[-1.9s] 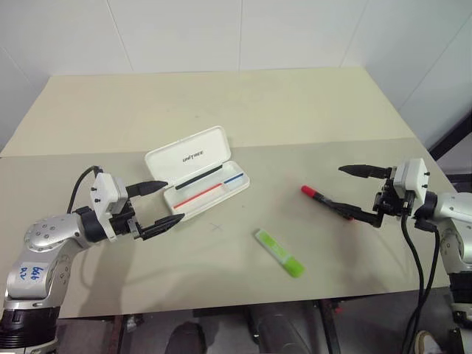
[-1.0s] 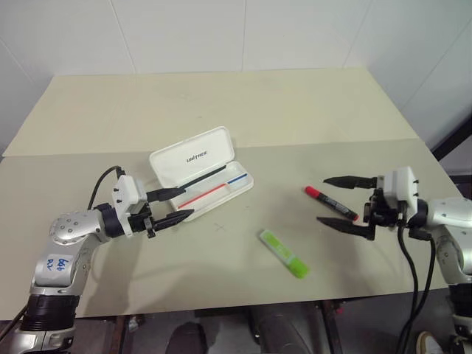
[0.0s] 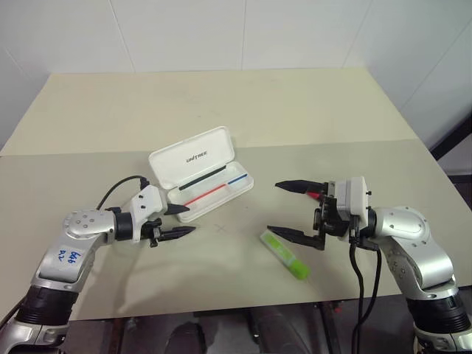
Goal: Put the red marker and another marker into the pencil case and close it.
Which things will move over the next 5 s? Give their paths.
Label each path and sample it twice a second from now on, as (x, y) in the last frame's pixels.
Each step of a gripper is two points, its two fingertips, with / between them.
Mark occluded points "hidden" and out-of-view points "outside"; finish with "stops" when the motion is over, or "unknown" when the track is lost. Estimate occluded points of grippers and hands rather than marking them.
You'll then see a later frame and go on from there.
white pencil case: (201, 173) (201, 173) (197, 174) (205, 174) (224, 191) (229, 202) (226, 200) (225, 197) (224, 188) stops
green highlighter: (285, 254) (284, 254) (280, 251) (282, 251) (289, 259) stops
left gripper: (190, 209)/(196, 228) (200, 207)/(206, 226) (195, 206)/(198, 218) (196, 210)/(198, 215) (205, 228)/(206, 233) (207, 240)/(208, 246) (207, 234)/(204, 265) (208, 224)/(207, 262) (202, 213)/(207, 253) (197, 190)/(207, 228) (189, 169)/(203, 205)
right gripper: (275, 184)/(267, 227) (273, 184)/(265, 226) (276, 181)/(266, 223) (284, 176)/(276, 220) (284, 178)/(277, 221) (286, 183)/(280, 226) (284, 179)/(278, 222) (280, 179)/(274, 221) (279, 179)/(273, 221) (280, 181)/(275, 222) (312, 170)/(300, 204)

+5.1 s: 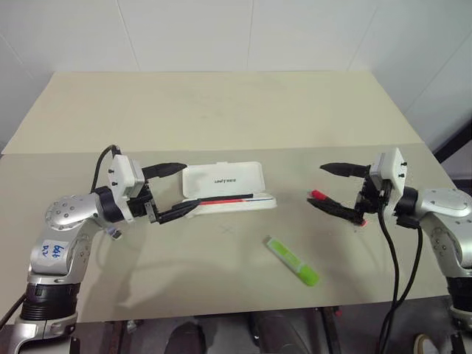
red marker: (339, 208) (338, 206) (334, 204) (330, 201) (305, 156) (231, 166) (218, 200) (220, 203) (229, 200) (233, 201) (237, 200)
green highlighter: (293, 261) (291, 260) (289, 257) (286, 254) (285, 255) (291, 259) stops
left gripper: (187, 165)/(201, 201) (195, 176)/(204, 215) (194, 179)/(202, 219) (193, 183)/(200, 223) (181, 175)/(192, 211) (171, 170)/(187, 204) (168, 176)/(185, 209) (173, 178)/(189, 213) stops
right gripper: (319, 167)/(307, 199) (361, 203)/(344, 223) (350, 204)/(338, 217) (339, 204)/(333, 211) (316, 157)/(310, 167) (243, 164)/(239, 175) (232, 196)/(230, 208) (234, 198)/(232, 210) (240, 194)/(240, 204) (243, 187)/(242, 208) (244, 177)/(243, 210)

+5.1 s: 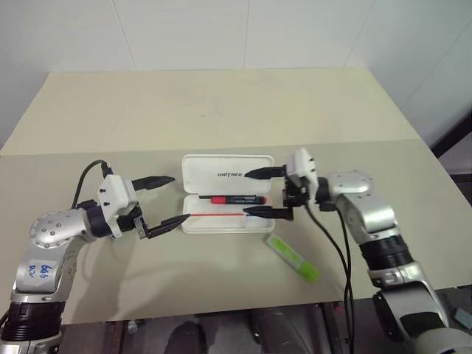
white pencil case: (228, 194) (233, 193) (235, 193) stops
red marker: (238, 200) (243, 200) (246, 200) stops
green highlighter: (293, 258) (296, 260) (298, 259) (301, 259) (304, 258) (328, 253) (337, 224) (277, 198) (224, 214) (223, 213) (222, 223)
small purple eraser: (114, 232) hidden hidden hidden hidden hidden hidden hidden (124, 226) stops
left gripper: (175, 179)/(190, 215) (201, 204)/(210, 245) (209, 226)/(207, 271) (211, 226)/(207, 270) (211, 223)/(207, 267) (209, 215)/(207, 257) (197, 200)/(200, 239) (176, 192)/(184, 229) (158, 203)/(168, 240) (158, 199)/(169, 235) (144, 196)/(161, 230)
right gripper: (244, 175)/(243, 210) (320, 190)/(307, 219) (319, 223)/(300, 250) (314, 237)/(298, 257) (307, 248)/(296, 260) (328, 246)/(318, 255) (336, 218)/(326, 229) (276, 191)/(270, 205) (220, 207)/(219, 223) (220, 206)/(220, 221) (231, 197)/(233, 225)

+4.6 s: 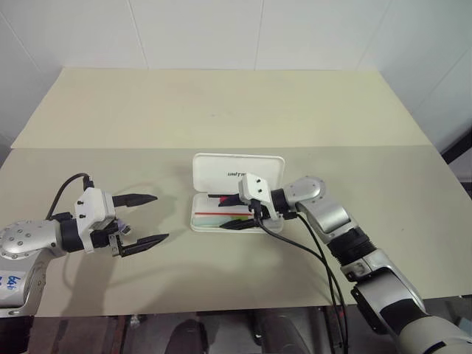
white pencil case: (238, 193) (238, 194) (238, 194) (241, 194) (241, 194) (242, 194) (243, 194) (246, 194) (250, 194) stops
red marker: (248, 201) (248, 201) (249, 202) (252, 202) (252, 202) (252, 202) (254, 202) (256, 202) (260, 203) stops
green highlighter: (222, 222) (222, 223) (222, 223) (225, 223) (225, 223) (225, 223) (226, 223) (229, 223) (233, 222) stops
small purple eraser: (122, 226) (121, 227) (119, 227) (124, 226) (125, 225) (126, 225) (139, 217) (173, 207) (216, 216) (253, 221) (272, 222)
left gripper: (158, 198)/(169, 235) (141, 196)/(159, 229) (124, 194)/(148, 223) (103, 208)/(127, 232) (112, 215)/(128, 231) (122, 218)/(133, 227) (135, 210)/(146, 219) (169, 198)/(179, 210) (216, 207)/(222, 222) (255, 213)/(258, 228) (273, 214)/(277, 228)
right gripper: (218, 205)/(219, 226) (235, 195)/(237, 224) (251, 184)/(254, 222) (263, 183)/(264, 221) (264, 183)/(263, 222) (264, 184)/(262, 223) (263, 184)/(261, 223) (265, 185)/(260, 224) (284, 191)/(274, 228) (296, 194)/(282, 230) (298, 192)/(282, 228)

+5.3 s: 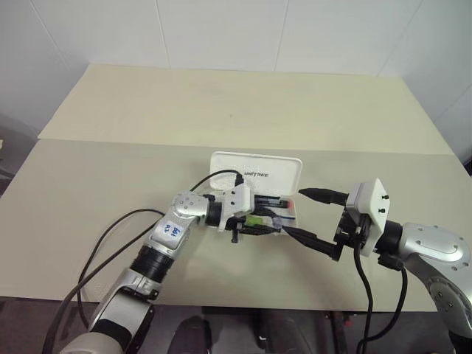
small purple eraser: (277, 224) (277, 224) (277, 223) (278, 223) (279, 223) (278, 223) (284, 224) stops
left gripper: (277, 216)/(281, 230) (280, 207)/(281, 237) (280, 199)/(277, 236) (257, 201)/(259, 225) (259, 213)/(259, 218) (274, 219)/(274, 223) (284, 217)/(284, 221) (285, 213)/(285, 217) (276, 213)/(276, 217) (290, 217)/(290, 221) (295, 214)/(295, 218)

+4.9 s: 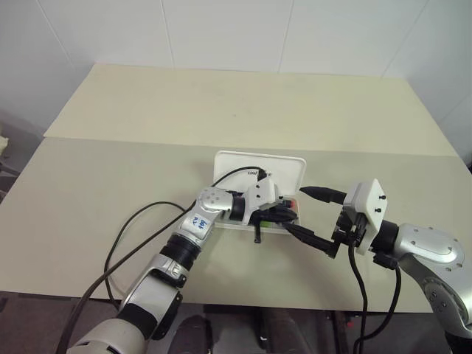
white pencil case: (257, 193) (256, 193) (256, 193) (255, 193) (255, 193) (256, 193) (257, 193) (257, 193) (256, 193) (257, 197) (257, 206)
left gripper: (297, 215)/(297, 218) (286, 213)/(286, 217) (290, 215)/(290, 219) (294, 217)/(293, 220) (280, 207)/(279, 211) (223, 187)/(228, 207) (190, 170)/(200, 196) (191, 161)/(197, 172) (208, 159)/(210, 163) (231, 157)/(232, 161) (232, 170)/(231, 173)
right gripper: (299, 189)/(282, 223) (317, 189)/(300, 223) (319, 189)/(301, 222) (321, 188)/(302, 222) (318, 188)/(300, 222) (318, 189)/(302, 222) (321, 187)/(308, 221) (321, 183)/(308, 218) (317, 175)/(305, 213) (316, 173)/(303, 212) (316, 179)/(302, 217)

